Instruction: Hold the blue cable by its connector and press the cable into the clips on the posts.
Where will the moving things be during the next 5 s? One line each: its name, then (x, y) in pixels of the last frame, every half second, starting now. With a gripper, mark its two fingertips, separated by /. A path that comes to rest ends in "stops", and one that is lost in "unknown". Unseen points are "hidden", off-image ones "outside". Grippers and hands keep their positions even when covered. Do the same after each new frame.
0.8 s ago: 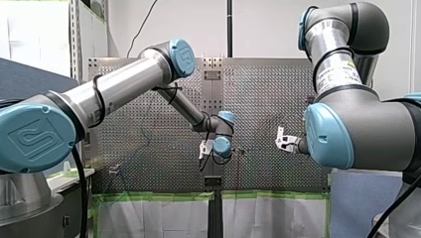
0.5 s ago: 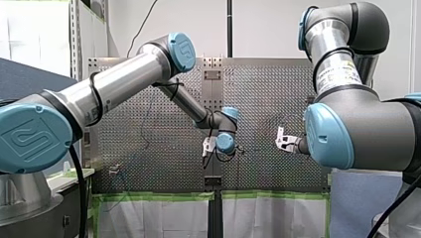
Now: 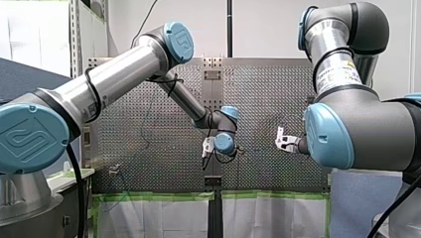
blue cable with connector: (254, 149) (255, 149) (255, 149) (255, 149) (250, 150) (248, 150) (247, 151) (245, 151) (244, 150) stops
left gripper: (238, 146)/(238, 151) (245, 147)/(245, 151) (248, 147)/(248, 151) (249, 147)/(249, 151) (251, 139)/(251, 144) (241, 129)/(241, 134) (230, 118)/(230, 122) (219, 108)/(219, 113) (209, 106)/(209, 111) (199, 107)/(199, 112) (189, 107)/(189, 114)
right gripper: (277, 141)/(277, 145) (277, 141)/(277, 145) (277, 141)/(277, 145) (277, 141)/(277, 145) (277, 141)/(277, 145) (276, 141)/(276, 145) (276, 141)/(276, 145) (276, 141)/(276, 145) (276, 137)/(276, 142) (276, 131)/(276, 135) (276, 125)/(276, 129)

